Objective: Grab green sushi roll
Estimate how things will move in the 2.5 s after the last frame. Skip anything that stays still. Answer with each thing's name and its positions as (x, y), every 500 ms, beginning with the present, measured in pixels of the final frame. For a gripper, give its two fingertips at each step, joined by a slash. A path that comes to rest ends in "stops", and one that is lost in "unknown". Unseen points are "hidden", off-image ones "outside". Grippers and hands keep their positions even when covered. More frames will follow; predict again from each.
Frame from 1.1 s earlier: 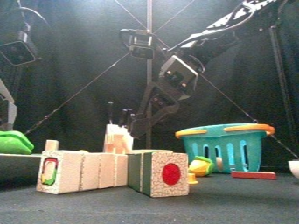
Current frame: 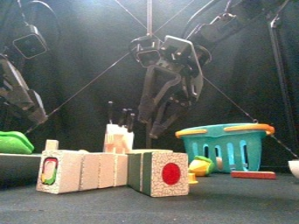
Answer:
green sushi roll: (158, 173) (158, 173) (158, 173) (158, 173) (173, 173) (184, 173)
left gripper: (40, 123)/(46, 120) (51, 121)/(56, 118) stops
right gripper: (143, 121)/(154, 137) (133, 116)/(158, 141) (134, 140)/(170, 156) (125, 156)/(166, 167) (147, 179)/(178, 178) (157, 181)/(182, 179)

